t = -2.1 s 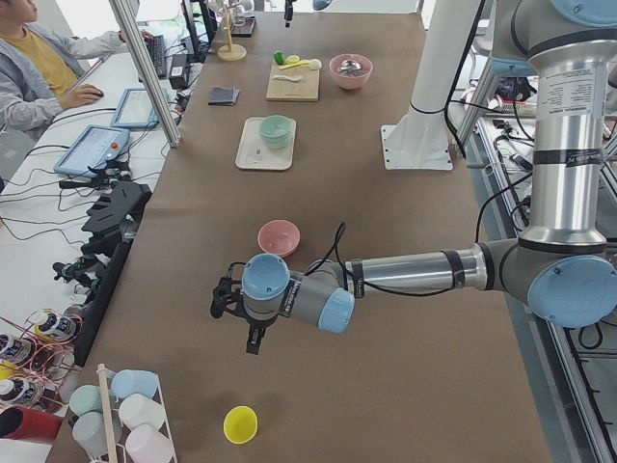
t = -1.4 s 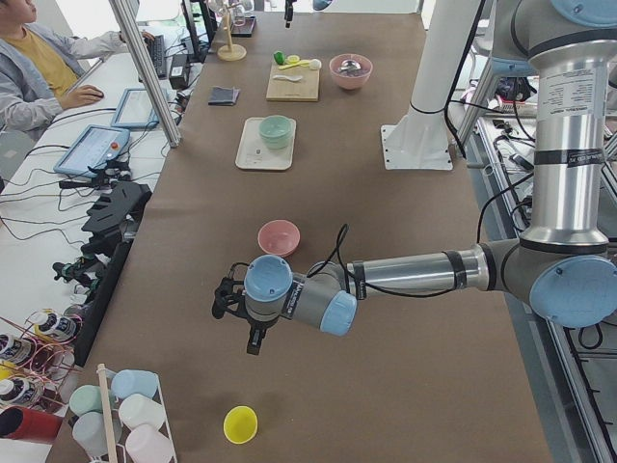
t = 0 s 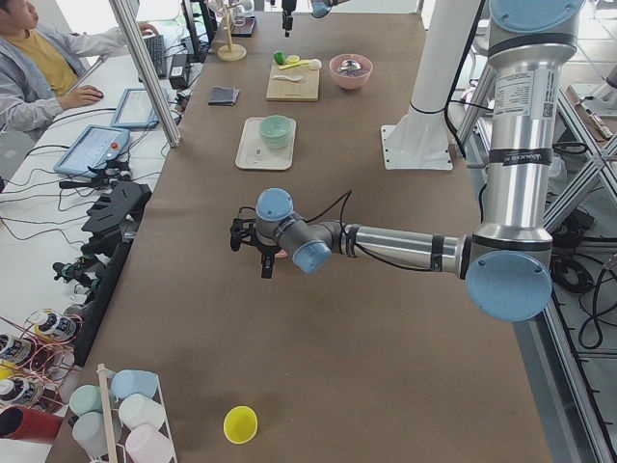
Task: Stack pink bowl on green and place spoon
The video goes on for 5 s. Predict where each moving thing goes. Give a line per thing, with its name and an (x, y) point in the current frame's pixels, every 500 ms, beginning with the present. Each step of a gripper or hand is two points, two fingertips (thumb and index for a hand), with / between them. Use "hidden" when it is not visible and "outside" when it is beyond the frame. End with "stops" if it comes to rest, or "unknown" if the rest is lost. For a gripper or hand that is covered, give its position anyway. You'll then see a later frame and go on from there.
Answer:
small pink bowl: (279, 237) (278, 238) (278, 237) (278, 235) (264, 188) (263, 145) (266, 127) (271, 119) (275, 113) hidden hidden
hand on the right: (148, 32)/(158, 34) (151, 40)/(162, 41) (151, 40)/(163, 41) (151, 40)/(163, 41) (151, 39)/(162, 40) (151, 39)/(161, 41) (150, 42)/(159, 45) (149, 47)/(157, 49) (148, 50)/(155, 53) (147, 47)/(154, 50) (146, 45)/(152, 48)
robot's left gripper: (266, 274)/(269, 247) (278, 261)/(281, 237) (277, 264)/(279, 245) (278, 252)/(278, 251) (269, 212)/(269, 211) (266, 153)/(266, 152) (274, 131)/(274, 130) (275, 126)/(275, 125) (277, 127)/(277, 127) (277, 127)/(277, 126) (276, 134)/(275, 123)
robot's right gripper: (288, 37)/(285, 30) (287, 39)/(285, 31) (288, 40)/(286, 32) (287, 40)/(284, 32) (278, 49)/(277, 41) (279, 69)/(280, 61) (288, 81)/(290, 74) (290, 82)/(291, 77) (290, 81)/(291, 79) (288, 80)/(289, 78) (276, 82)/(277, 80)

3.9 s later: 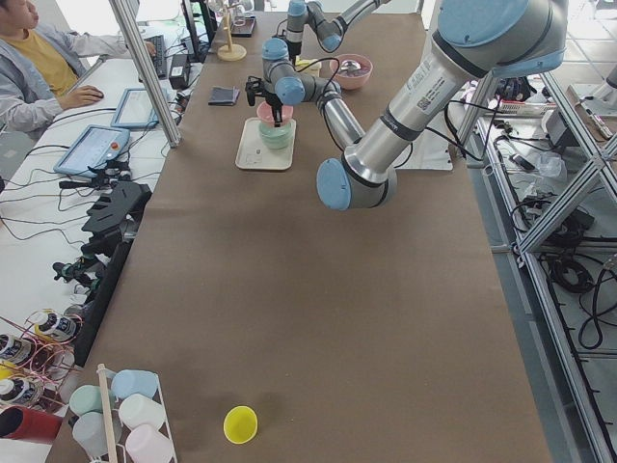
small pink bowl: (275, 113) hidden hidden hidden hidden hidden (276, 125) stops
hand on the left: (92, 89)/(103, 95) (92, 89)/(103, 95) (92, 89)/(104, 95) (92, 89)/(104, 95) (92, 89)/(103, 95) (92, 89)/(103, 95) (87, 85)/(97, 90) (65, 65)/(72, 66) (23, 31)/(27, 25) (22, 42)/(27, 34) (40, 60)/(45, 58)
hand on the right: (148, 50)/(155, 53) (147, 48)/(154, 51) (146, 45)/(153, 48) (145, 43)/(151, 46) (143, 42)/(150, 44) (142, 41)/(148, 42) (141, 41)/(148, 41) outside (77, 45)/(75, 39) (85, 64)/(96, 63) (86, 65)/(97, 64)
robot's left gripper: (277, 127)/(277, 126) (277, 127)/(277, 127) (276, 132)/(275, 123) (274, 158)/(271, 137) (272, 193)/(272, 170) (271, 199)/(271, 176) (274, 214)/(274, 191) (278, 266)/(284, 241) (269, 310)/(278, 280) (267, 321)/(275, 290) (258, 321)/(265, 288)
robot's right gripper: (290, 81)/(291, 79) (289, 81)/(290, 78) (279, 81)/(280, 79) (264, 88)/(266, 87) (263, 116)/(266, 114) (269, 117)/(274, 113) (273, 83)/(280, 77) (276, 51)/(278, 43) (279, 29)/(277, 21) stops

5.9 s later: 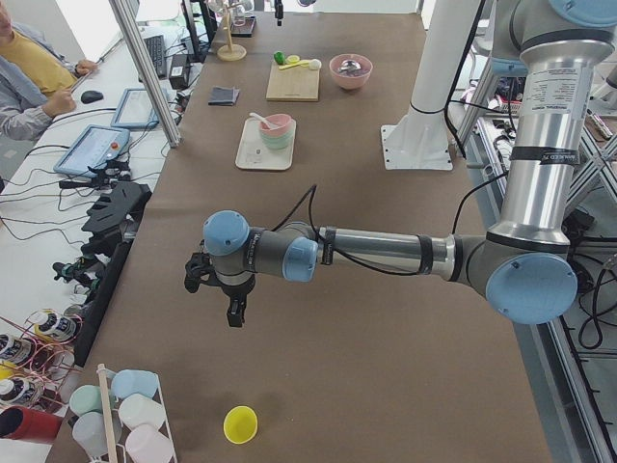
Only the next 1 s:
robot's right gripper: (280, 26)/(278, 18) (278, 21)/(276, 14) (280, 14)/(279, 6)

